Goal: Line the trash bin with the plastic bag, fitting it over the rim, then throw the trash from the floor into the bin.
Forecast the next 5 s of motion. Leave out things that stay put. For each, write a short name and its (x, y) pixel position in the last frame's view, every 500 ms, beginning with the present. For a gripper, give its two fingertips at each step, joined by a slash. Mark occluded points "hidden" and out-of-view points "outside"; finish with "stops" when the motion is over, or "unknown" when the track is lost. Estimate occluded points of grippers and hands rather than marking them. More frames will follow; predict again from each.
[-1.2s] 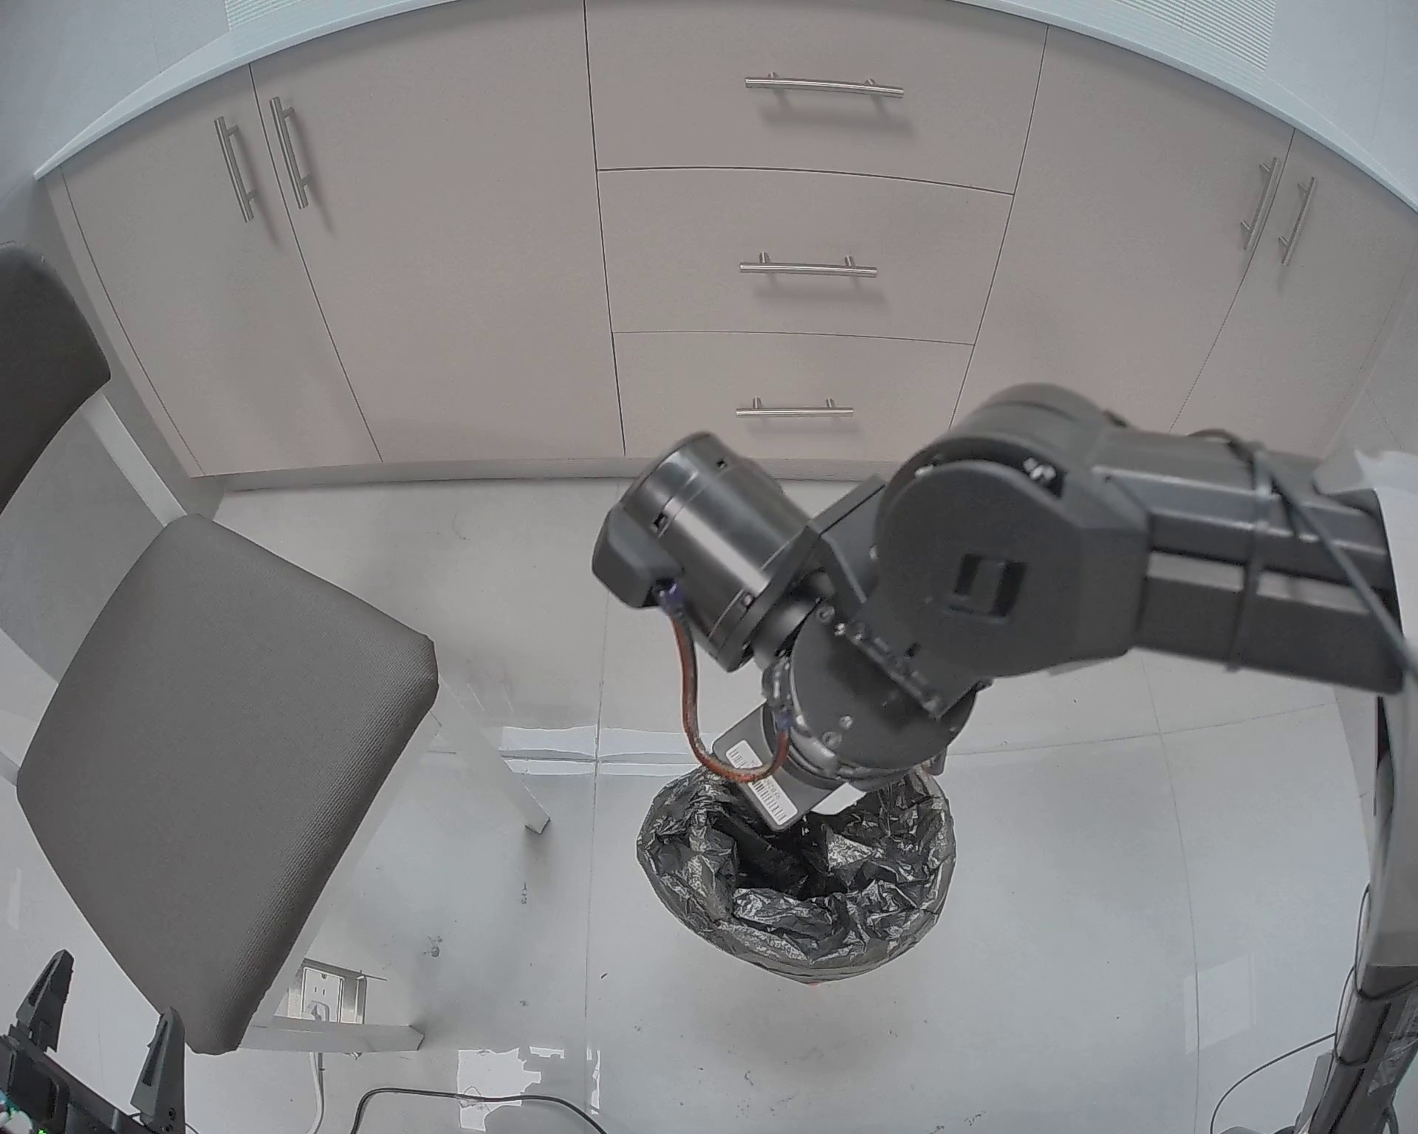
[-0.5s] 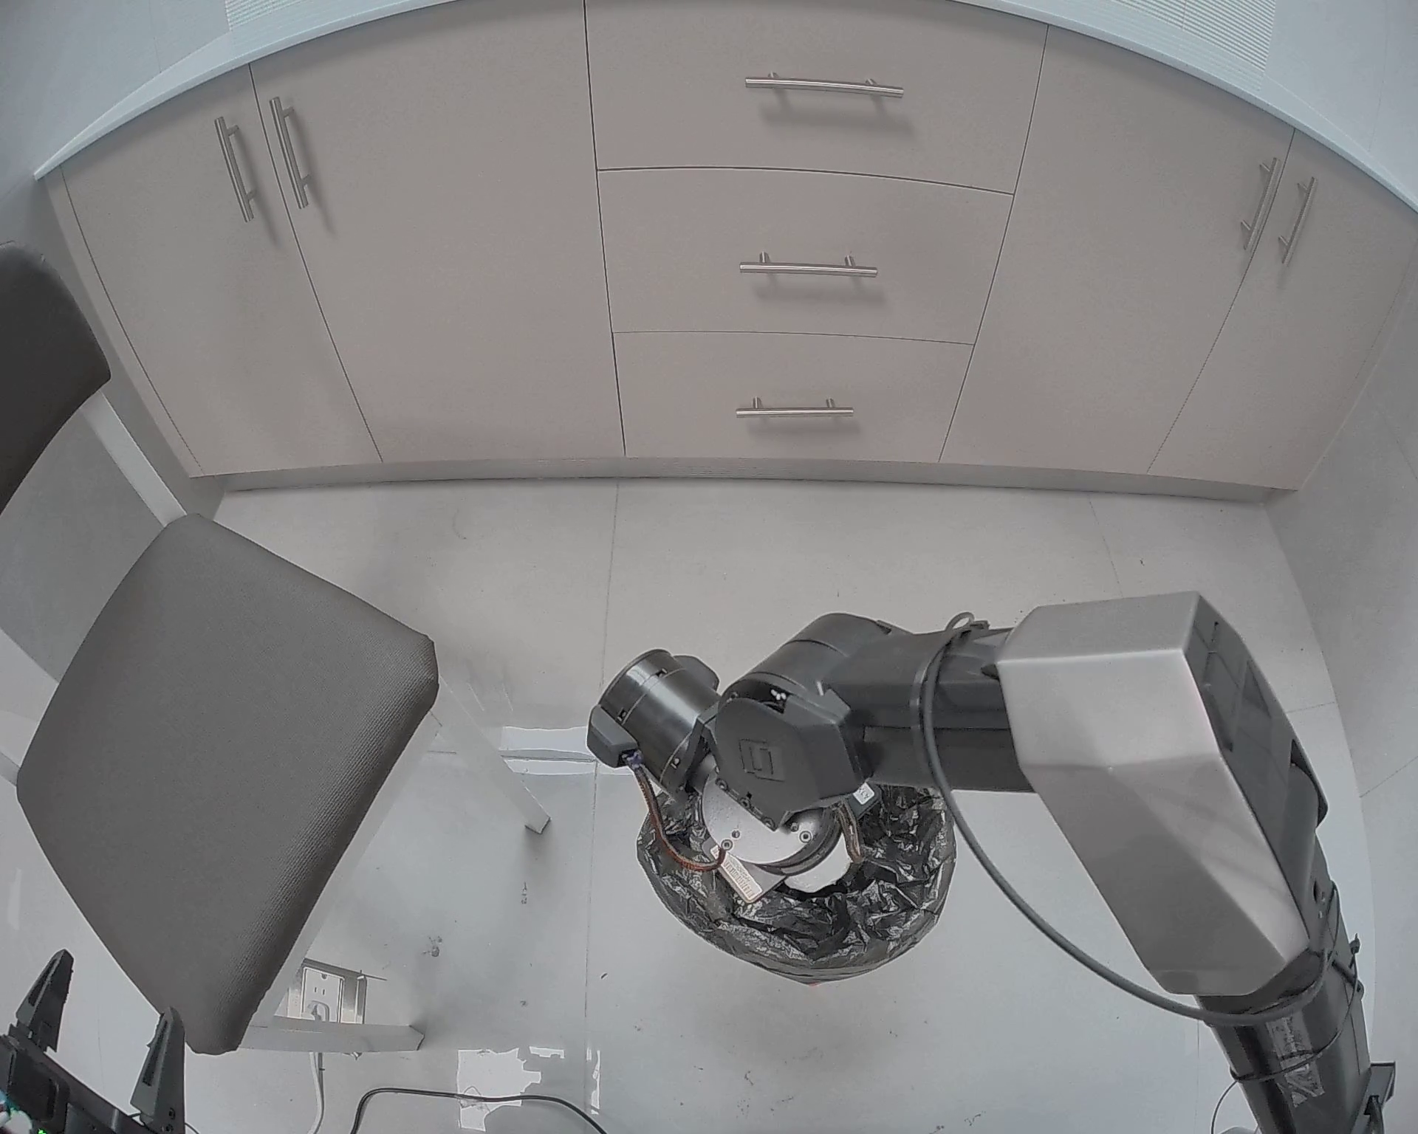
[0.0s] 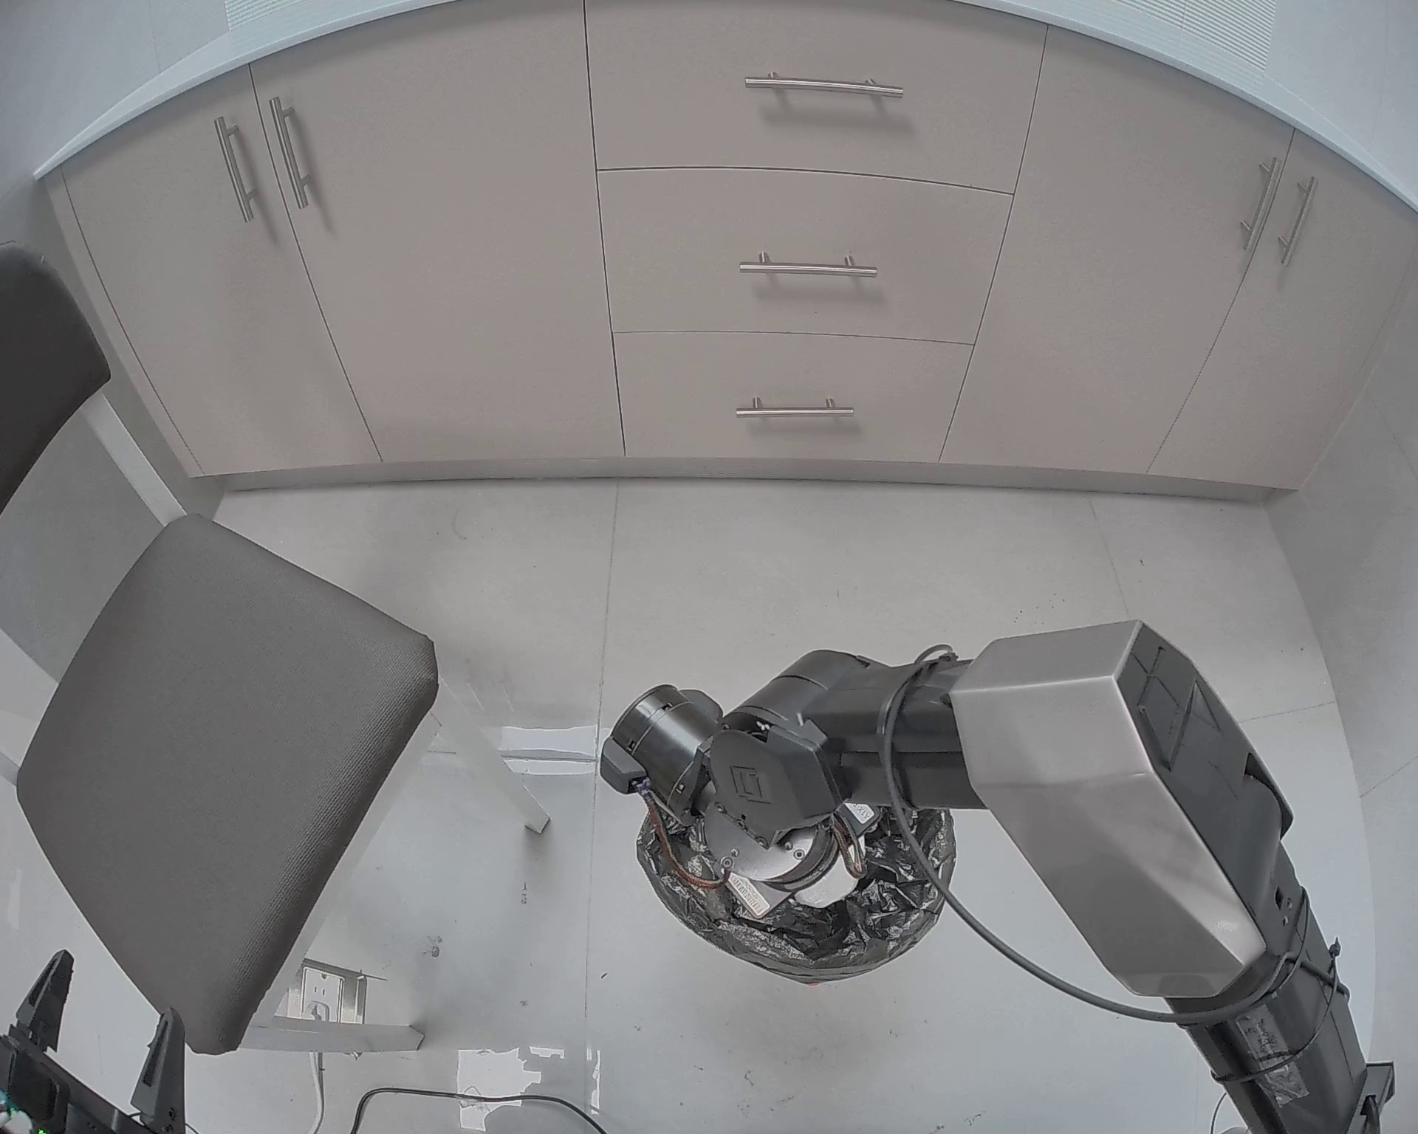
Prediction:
robot's right gripper: (803, 854)/(826, 834) (783, 853)/(824, 819) (751, 875)/(844, 799) (757, 878)/(847, 800) (755, 880)/(845, 803) (775, 827)/(789, 816) (778, 777)/(781, 775) (810, 772)/(813, 770) (842, 811)/(846, 809) (836, 811)/(839, 809) (885, 746)/(888, 743)

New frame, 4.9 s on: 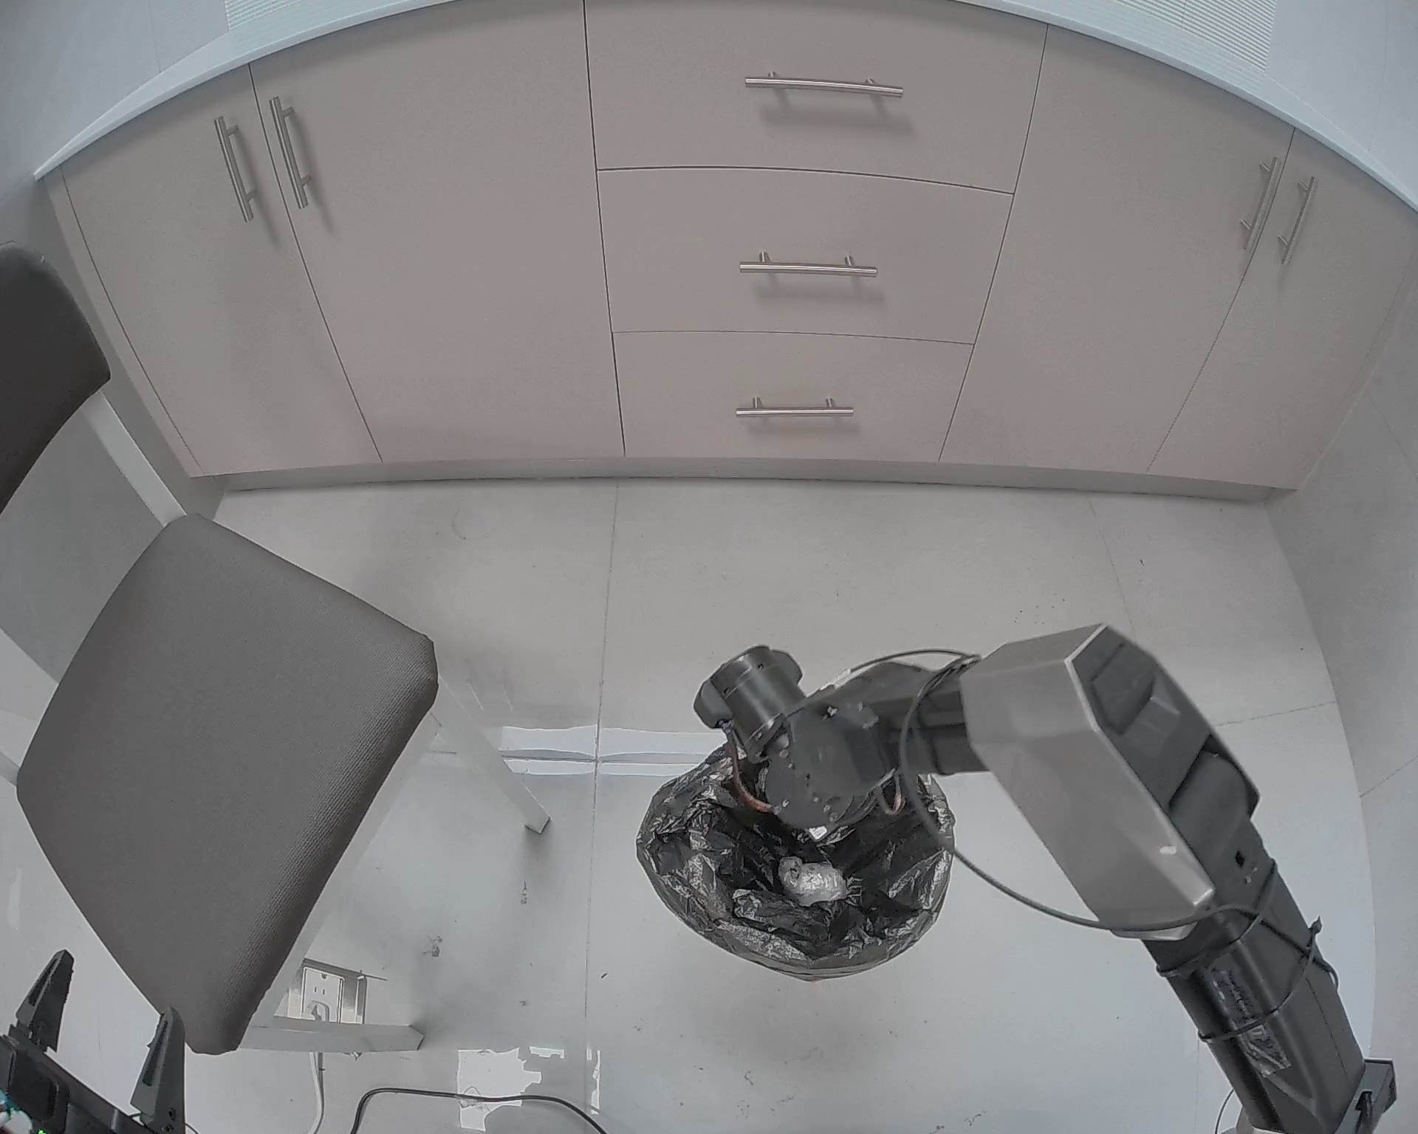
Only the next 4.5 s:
robot's right gripper: (866, 769)/(869, 767) (1090, 572)/(1094, 569) (1387, 415)/(1390, 414) outside outside outside outside (1366, 937)/(1370, 935) stops

